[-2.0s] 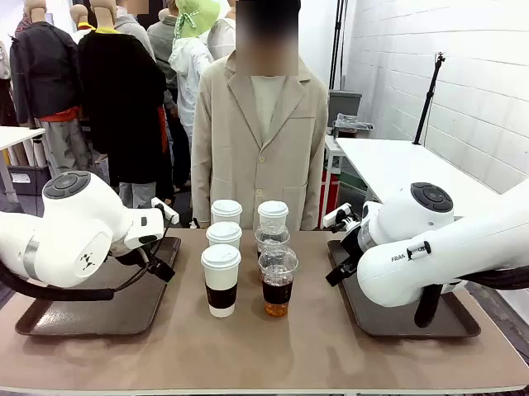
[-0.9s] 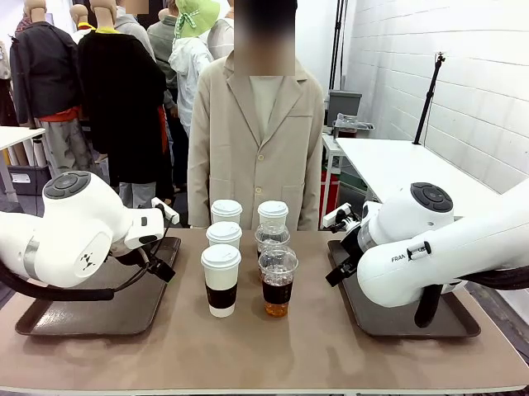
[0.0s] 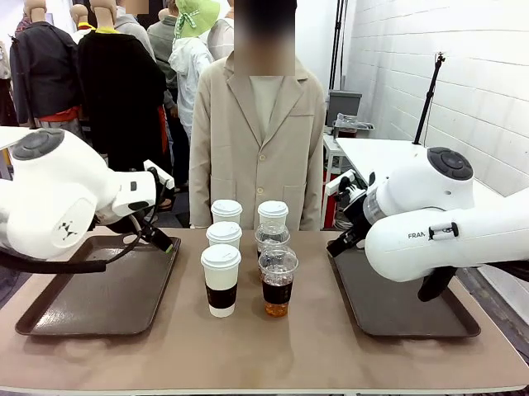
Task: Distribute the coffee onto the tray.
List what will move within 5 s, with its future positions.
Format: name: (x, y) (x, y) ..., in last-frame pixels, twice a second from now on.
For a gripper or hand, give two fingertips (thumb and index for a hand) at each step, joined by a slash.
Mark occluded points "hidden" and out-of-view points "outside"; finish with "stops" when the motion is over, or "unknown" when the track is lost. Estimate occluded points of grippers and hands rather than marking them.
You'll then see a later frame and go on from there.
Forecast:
white paper coffee cup: (221, 280) (221, 280) (221, 280) (221, 280) (221, 280) (221, 280) (221, 280) (221, 280) (221, 280) (212, 272) (185, 253)
human hand: outside outside outside outside (198, 239)/(191, 247) (158, 214)/(150, 219) (177, 219)/(160, 230) (206, 238)/(188, 257) (227, 260)/(214, 286) (225, 255)/(208, 276) (198, 233)/(174, 254)
robot's left gripper: (171, 251)/(146, 232) (168, 237)/(144, 220) (171, 227)/(151, 214) (181, 217)/(162, 210) (183, 207)/(164, 198) stops
robot's right gripper: (356, 235)/(331, 252) (349, 220)/(324, 237) (362, 198)/(339, 212) (370, 196)/(348, 207) (372, 199)/(351, 210) (373, 199)/(352, 210) (373, 199)/(352, 210) (373, 199)/(352, 210) (373, 201)/(352, 212) (371, 203)/(353, 216) (367, 215)/(357, 231)

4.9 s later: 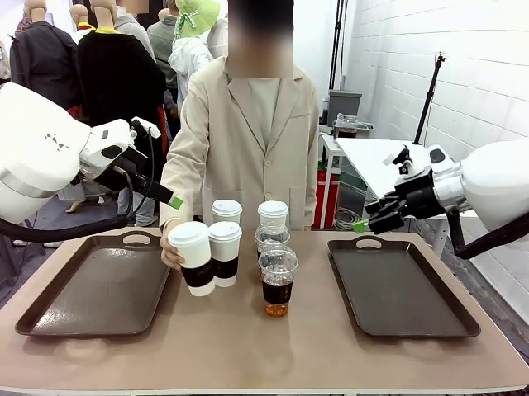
white paper coffee cup: (193, 257) (153, 236) (112, 233) (72, 260) (64, 268) stops
human hand: (207, 238)/(184, 260) (163, 215)/(134, 232) (124, 214)/(90, 221) (92, 245)/(52, 236) (86, 249)/(63, 233) (108, 235)/(96, 217) (160, 204)/(145, 189) (201, 196)/(195, 200) (212, 229)/(207, 237) outside (192, 232)/(184, 238)
robot's right gripper: (367, 211)/(356, 227) (363, 231)/(356, 248) (365, 226)/(357, 243) (344, 231)/(343, 253) (338, 234)/(338, 254) (334, 247)/(332, 266) (334, 244)/(332, 264) (328, 253)/(327, 273) (317, 266)/(318, 287) (304, 271)/(304, 292) (293, 269)/(294, 290)

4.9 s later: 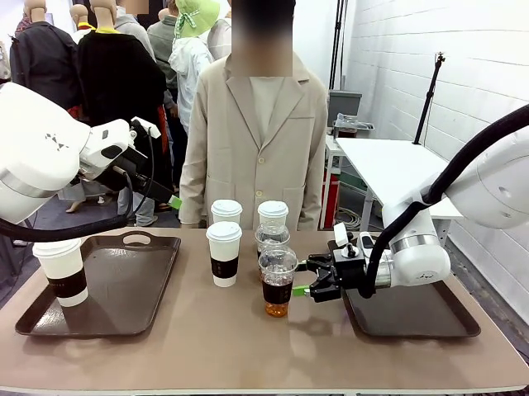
white paper coffee cup: (224, 253) (224, 253) (221, 249) (217, 244) (214, 240) (210, 235) (174, 232) (136, 245) (122, 259) (117, 266) (113, 270)
clear iced coffee cup: (278, 281) (278, 281) (278, 281) (278, 281) (278, 281) (278, 281) (277, 281) (276, 281) (298, 273) (335, 259) (358, 251)
human hand: (197, 238)/(190, 245) (173, 210)/(157, 210) (184, 211)/(168, 215) (195, 212)/(178, 221) (205, 213)/(189, 227) (216, 215)/(199, 233) (189, 215)/(162, 233) (156, 230)/(117, 243) (148, 243)/(105, 246) (147, 247)/(103, 240) (145, 233)/(134, 227)
robot's right gripper: (294, 269)/(294, 290) (293, 269)/(294, 289) (292, 269)/(293, 290) (288, 274)/(289, 295) (281, 276)/(284, 296) (280, 276)/(283, 296) (277, 278)/(280, 297) (273, 280)/(275, 292) (283, 270)/(285, 282) (332, 252)/(337, 263) (353, 252)/(360, 263)

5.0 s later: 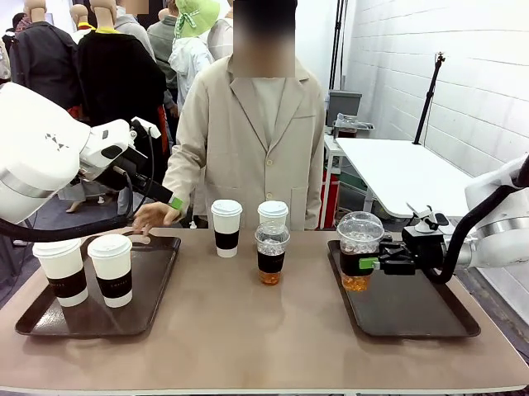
white paper coffee cup: (226, 228) (226, 228) (226, 228) (226, 228) (226, 228) (226, 228) (226, 228) (226, 228) (226, 228) (229, 224) (220, 211)
clear iced coffee cup: (358, 251) (358, 255) (378, 277) (384, 280) (385, 284) stops
human hand: (145, 233)/(134, 227) (216, 221)/(212, 227) (213, 233)/(207, 241) (213, 234)/(207, 242) (208, 236)/(203, 243) (207, 236)/(202, 243) (207, 221)/(200, 227) (230, 197)/(204, 213) (236, 205)/(213, 222) (240, 206)/(221, 220) (231, 196)/(214, 209)
robot's right gripper: (353, 252)/(360, 263) (353, 256)/(360, 267) (371, 277)/(379, 290) (378, 279)/(386, 292) (379, 283)/(387, 296) (381, 285)/(388, 298) (382, 282)/(393, 300) (392, 278)/(404, 296) (409, 279)/(420, 296) stops

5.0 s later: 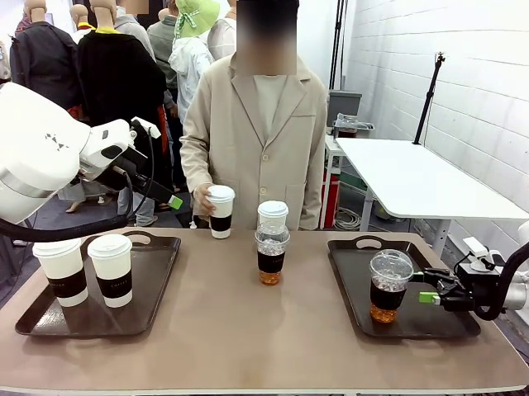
white paper coffee cup: (220, 211) (163, 205) (129, 221) (95, 238) (87, 243) stops
human hand: (231, 196)/(214, 209) (173, 186)/(146, 188) (142, 203)/(109, 200) (112, 219)/(73, 211) (114, 223)/(76, 218) (162, 226)/(137, 225) (209, 228)/(198, 232) (216, 229)/(209, 235) (214, 229)/(207, 236) (206, 228)/(198, 235) (223, 212)/(211, 224)
robot's right gripper: (409, 279)/(420, 296) (413, 257)/(424, 273) (403, 233)/(412, 247) (394, 221)/(403, 233) (377, 217)/(386, 227) (365, 221)/(373, 232) (354, 216)/(358, 228) (353, 217)/(357, 230) (353, 217)/(357, 229) (352, 217)/(356, 230) (339, 222)/(344, 235)

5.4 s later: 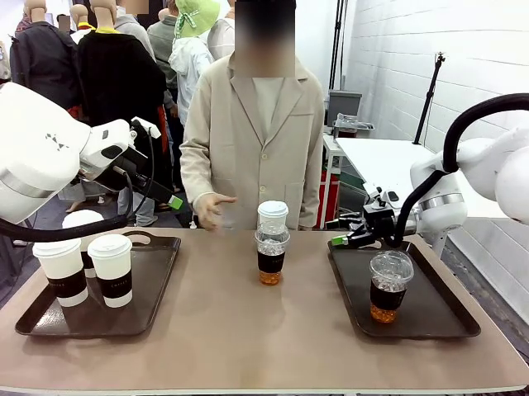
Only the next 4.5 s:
white paper coffee cup: (272, 229) (272, 229) (272, 227) (262, 218) (225, 207) (174, 210) (141, 229) (132, 241) stops
human hand: (236, 199)/(222, 215) (274, 212)/(261, 221) (281, 213)/(267, 220) (271, 207)/(261, 217) (235, 198)/(223, 210) (186, 202)/(163, 212) (157, 221)/(128, 221) (151, 233)/(125, 224) (203, 225)/(192, 223) (233, 223)/(226, 228)
robot's right gripper: (328, 227)/(333, 240) (319, 235)/(325, 249) (317, 238)/(324, 252) (342, 225)/(348, 239) (344, 224)/(350, 237) (339, 225)/(344, 239) (319, 233)/(324, 248) (305, 240)/(311, 255) stops

